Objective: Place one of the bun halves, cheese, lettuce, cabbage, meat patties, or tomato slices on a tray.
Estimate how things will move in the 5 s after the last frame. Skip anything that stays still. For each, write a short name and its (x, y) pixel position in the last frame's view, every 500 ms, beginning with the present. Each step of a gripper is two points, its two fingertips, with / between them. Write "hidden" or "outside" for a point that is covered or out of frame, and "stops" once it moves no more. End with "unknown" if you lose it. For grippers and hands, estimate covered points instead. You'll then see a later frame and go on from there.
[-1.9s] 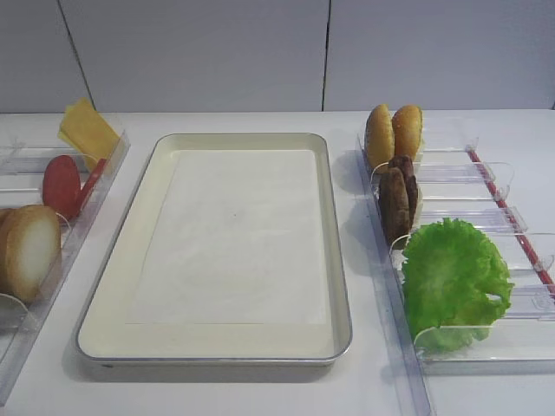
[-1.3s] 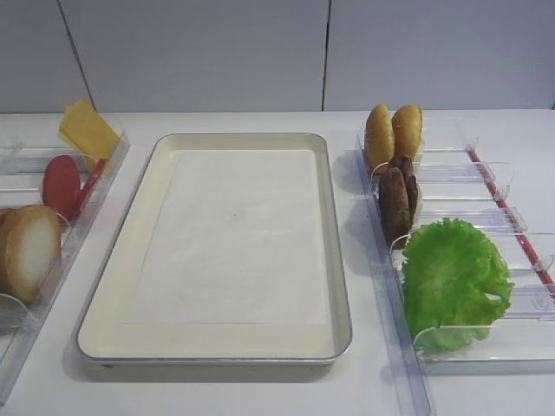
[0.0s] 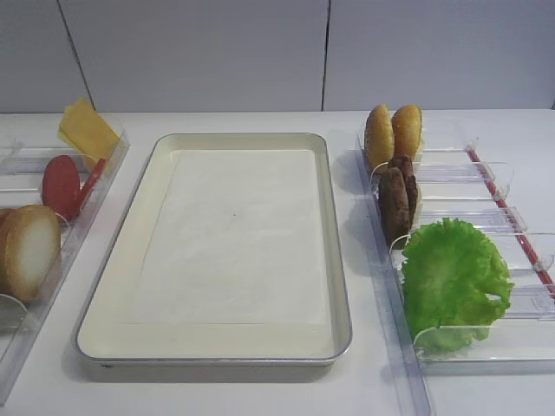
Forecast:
robot's left gripper: outside outside outside outside outside outside/(22, 223) outside/(39, 225) outside/(43, 217) outside/(43, 217) outside/(39, 220) (0, 230)/(44, 227)

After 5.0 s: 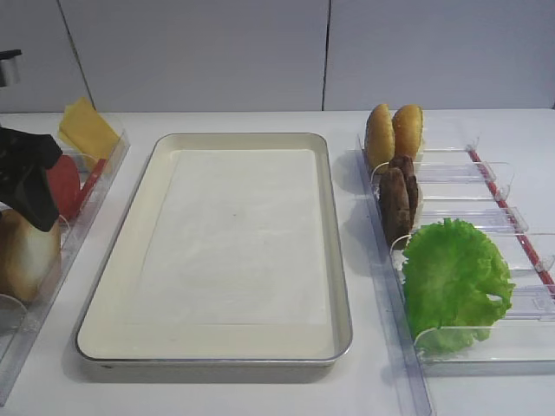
toasted bun half with white cut face: (31, 253) (31, 253) (31, 253) (31, 253) (31, 253) (31, 253) (30, 246) (30, 222) (75, 192) (168, 193) (213, 211)
robot's left gripper: outside/(43, 227) (2, 218)/(45, 214) (5, 218)/(48, 213) (8, 218)/(51, 213) (21, 235)/(63, 231) (18, 240)/(33, 240) (15, 234)/(28, 234) (6, 209)/(20, 208) (58, 178)/(70, 175) (149, 180)/(158, 174) (199, 205)/(206, 198)

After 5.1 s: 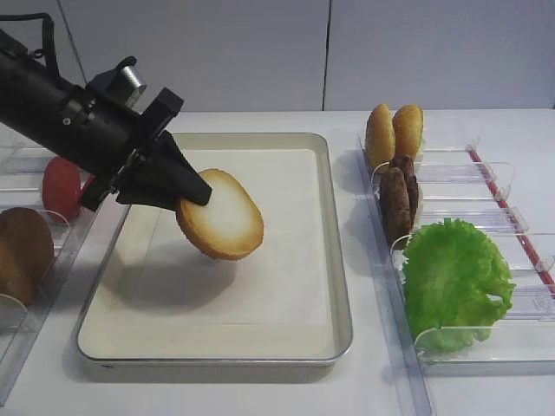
toasted bun half with white cut face: (219, 214) (243, 243) (238, 257) (235, 263) (230, 273) (228, 277) stops
robot's left gripper: (202, 208)/(209, 201) (225, 237)/(233, 231) (217, 251)/(225, 246) (217, 258)/(225, 253) (191, 267)/(221, 252) (157, 240)/(191, 230) (103, 197)/(138, 197) outside/(17, 206) outside outside outside

